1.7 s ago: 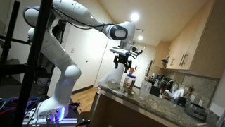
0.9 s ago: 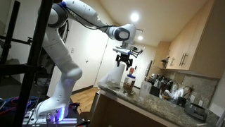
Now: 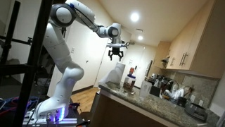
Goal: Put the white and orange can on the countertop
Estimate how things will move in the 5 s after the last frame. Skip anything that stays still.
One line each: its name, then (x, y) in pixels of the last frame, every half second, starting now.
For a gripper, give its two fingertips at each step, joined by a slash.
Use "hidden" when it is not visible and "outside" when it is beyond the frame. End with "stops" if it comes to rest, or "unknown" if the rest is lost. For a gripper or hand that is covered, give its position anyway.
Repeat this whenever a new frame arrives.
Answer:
white and orange can: (131, 71) (131, 71) (131, 71) (131, 71) (131, 71) (131, 71) (131, 71) (133, 71) (132, 68) (125, 69) (118, 72)
gripper: (120, 61)/(112, 61) (126, 63)/(119, 61) (129, 63)/(123, 61) (131, 67)/(125, 65) (135, 69)/(130, 67) (134, 70)/(130, 68) (134, 71)/(131, 69) (136, 72)/(133, 70) (136, 69)/(134, 67) (129, 69)/(126, 67) (118, 76)/(115, 73)

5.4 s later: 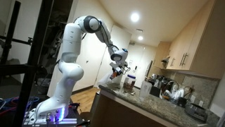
white and orange can: (114, 75) (114, 76) (115, 77) (115, 78) (116, 79) (116, 78) (116, 78) (118, 77) (118, 78) (116, 79) (118, 78)
gripper: (117, 76)/(114, 74) (117, 77)/(114, 75) (118, 80)/(115, 78) (119, 79)/(116, 78) (119, 79)/(116, 78) (119, 79)/(116, 78) (119, 78)/(116, 77) (121, 76)/(118, 75) (121, 77)/(118, 75) (119, 79)/(116, 78) (122, 77)/(119, 76)

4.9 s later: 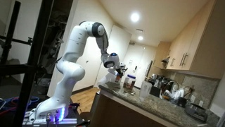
white and orange can: (118, 78) (120, 78) (119, 78) (118, 78) (117, 78) (121, 77) (123, 75) (117, 80) (115, 79) (114, 79) (116, 80)
gripper: (121, 78)/(118, 76) (123, 77)/(120, 76) (120, 78)/(117, 76) (117, 78)/(115, 77) (120, 77)/(117, 76) (124, 76)/(121, 75) (126, 74)/(123, 73) (120, 81)/(118, 80) (118, 79)/(115, 77) (116, 79)/(114, 77) (116, 80)/(113, 78)

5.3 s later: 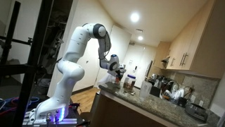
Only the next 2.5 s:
white and orange can: (117, 81) (122, 80) (109, 79) (111, 80) (113, 80) (115, 81)
gripper: (120, 80)/(117, 79) (125, 79)/(122, 78) (112, 78)/(110, 76) (116, 80)/(113, 78) (117, 81)/(115, 79) (119, 81)/(115, 79)

